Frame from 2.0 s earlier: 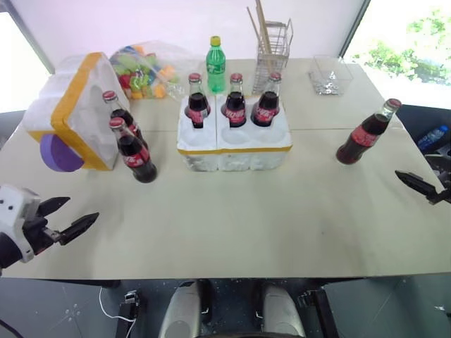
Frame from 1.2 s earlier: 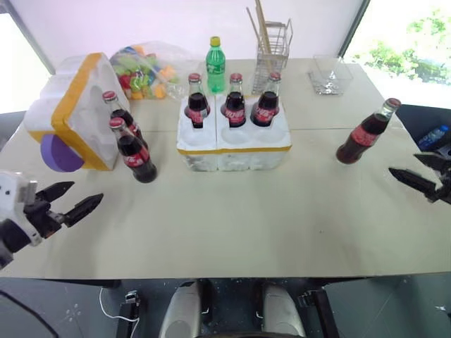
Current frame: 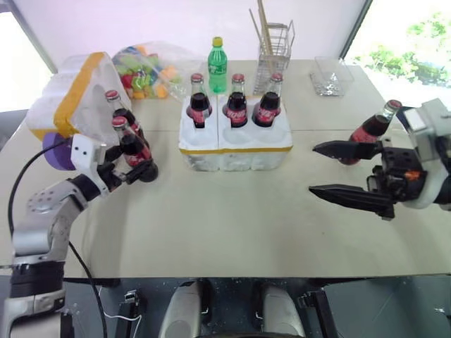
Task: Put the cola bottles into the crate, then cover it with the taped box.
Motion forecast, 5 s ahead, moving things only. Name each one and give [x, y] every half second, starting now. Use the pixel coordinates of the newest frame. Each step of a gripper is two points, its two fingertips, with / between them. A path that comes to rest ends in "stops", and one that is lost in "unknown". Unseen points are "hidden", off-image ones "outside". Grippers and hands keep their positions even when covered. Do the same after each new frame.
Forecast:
glass cola bottle: [137, 152] [137, 155] [177, 129] [235, 98] [244, 114] [242, 123] [239, 125] [243, 125] stops
glass cola bottle: [127, 123] [127, 123] [130, 122] [133, 120] [133, 119] [130, 120] [127, 121] [134, 120] [134, 106] [133, 92] [199, 96]
glass cola bottle: [367, 135] [367, 135] [370, 136] [374, 137] [376, 137] [372, 135] [368, 134] [373, 136] stops
left gripper: [129, 144]/[153, 161] [133, 146]/[155, 159] [173, 128]/[197, 142] [232, 98]/[252, 114] [242, 111]/[259, 129] [220, 113]/[241, 136] [167, 115]/[190, 133] [123, 120]/[147, 127] [127, 104]/[151, 113] [131, 89]/[156, 99] [195, 93]/[216, 108]
right gripper: [309, 188]/[312, 149] [300, 184]/[306, 147] [299, 181]/[307, 146] [297, 178]/[310, 146] [296, 175]/[311, 145] [291, 169]/[309, 141] [287, 167]/[306, 138] [282, 161]/[300, 133] [280, 163]/[297, 136] [278, 165]/[294, 138] [280, 166]/[297, 140]

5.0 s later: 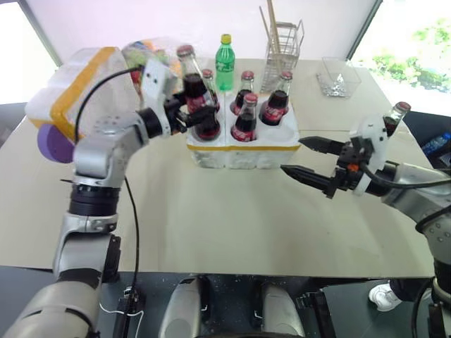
glass cola bottle: [245, 124] [245, 124] [245, 124] [245, 124] [244, 124] [239, 124] [234, 123] [238, 124] stops
glass cola bottle: [199, 96] [209, 113] [206, 122] [204, 124] [204, 125] [200, 125] stops
glass cola bottle: [375, 136] [376, 137] [374, 136] [373, 136] [372, 134] [371, 134] [366, 126] [312, 97] [286, 107] [278, 115] [276, 120]
white foam box with yellow tape and purple handles: [83, 105] [85, 105] [83, 106] [83, 106] [83, 107] [76, 108] [70, 110] [75, 108] stops
left gripper: [195, 93]/[216, 108] [206, 115]/[225, 128] [181, 102]/[202, 122] [199, 139]/[210, 169] [214, 150]/[225, 182] [219, 145]/[232, 176] [219, 142]/[233, 173] [217, 142]/[232, 172] [214, 139]/[229, 170] [167, 137]/[184, 164] [90, 135]/[108, 156]
right gripper: [280, 166]/[297, 140] [287, 163]/[306, 137] [296, 164]/[317, 138] [334, 168]/[364, 153] [350, 147]/[382, 140] [352, 138]/[379, 133] [344, 127]/[370, 123] [287, 107]/[313, 99] [264, 124]/[288, 107] [273, 126]/[295, 99] [298, 114]/[313, 79]

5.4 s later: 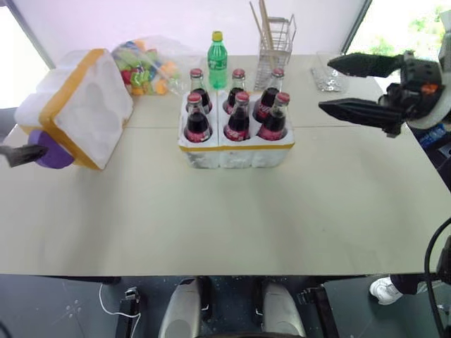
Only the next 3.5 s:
white foam box with yellow tape and purple handles: [74, 108] [74, 106] [79, 102] [107, 41] [166, 19] [238, 54] [236, 83] [241, 98]
left gripper: [28, 134]/[48, 149] [51, 134]/[67, 146] [56, 133]/[68, 142] [78, 78]/[87, 87] [115, 50]/[122, 60] [159, 59]/[162, 72] [162, 77]/[163, 94] [147, 84]/[149, 117]
right gripper: [318, 104]/[327, 63] [309, 111]/[321, 73] [305, 118]/[319, 80] [310, 125]/[324, 91] [315, 130]/[333, 99] [319, 130]/[340, 101] [318, 123]/[338, 95] [314, 127]/[335, 101]

